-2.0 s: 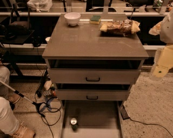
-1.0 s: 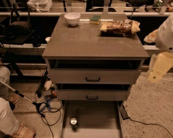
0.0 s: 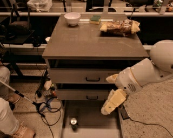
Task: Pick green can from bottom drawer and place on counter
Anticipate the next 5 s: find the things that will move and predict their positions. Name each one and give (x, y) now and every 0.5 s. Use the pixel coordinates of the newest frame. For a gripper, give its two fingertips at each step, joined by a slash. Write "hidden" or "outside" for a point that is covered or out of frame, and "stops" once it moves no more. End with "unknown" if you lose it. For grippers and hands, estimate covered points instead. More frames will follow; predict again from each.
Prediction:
robot gripper with yellow fingers: (103, 112)/(106, 79) (100, 117)/(106, 84) (96, 124)/(104, 94) (93, 126)/(101, 100) (92, 128)/(100, 103) (91, 127)/(100, 103) (89, 126)/(100, 103) (89, 127)/(98, 104) (87, 130)/(94, 107) (85, 132)/(92, 109) (83, 133)/(89, 110)

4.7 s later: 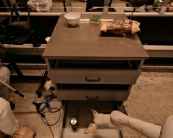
green can: (74, 124) (74, 124) (74, 124) (74, 124) (74, 124) (74, 124) (74, 124) (76, 123) (85, 119) (93, 116) (93, 117)
robot gripper with yellow fingers: (85, 133)/(92, 110) (82, 133)/(88, 110) (79, 133)/(85, 111) (76, 134)/(82, 111) (74, 134)/(79, 111) (72, 134)/(77, 111) (71, 130)/(75, 114) (72, 126)/(74, 116) (82, 123)/(84, 113) (90, 120)/(91, 110) (89, 121)/(91, 111)

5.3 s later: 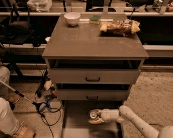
green can: (93, 118) (98, 116) (103, 112) (105, 110) (111, 103) (120, 95) (126, 89) (128, 86) (135, 78) (143, 67) (147, 60)
robot gripper with yellow fingers: (89, 122)/(90, 111) (94, 120)/(95, 109) (99, 116)/(101, 105) (101, 114)/(103, 102) (107, 106)/(109, 96) (116, 97)/(118, 86) (121, 92)/(124, 80) (123, 88)/(127, 77) (129, 80)/(134, 68) (136, 68)/(142, 56) (140, 61)/(146, 49)

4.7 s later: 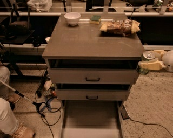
green can: (146, 63) (148, 59) (151, 48) (143, 40) (135, 36) (128, 35) (121, 34) (119, 35) (117, 36) stops
robot gripper with yellow fingers: (139, 64)/(145, 52) (140, 59)/(147, 48) (143, 48)/(151, 36) (135, 39)/(142, 28) (127, 36)/(134, 25) (121, 35)/(127, 24) (114, 33)/(120, 24) (112, 33)/(118, 24) (111, 33)/(116, 25) (111, 34)/(116, 25) (110, 35)/(115, 26)

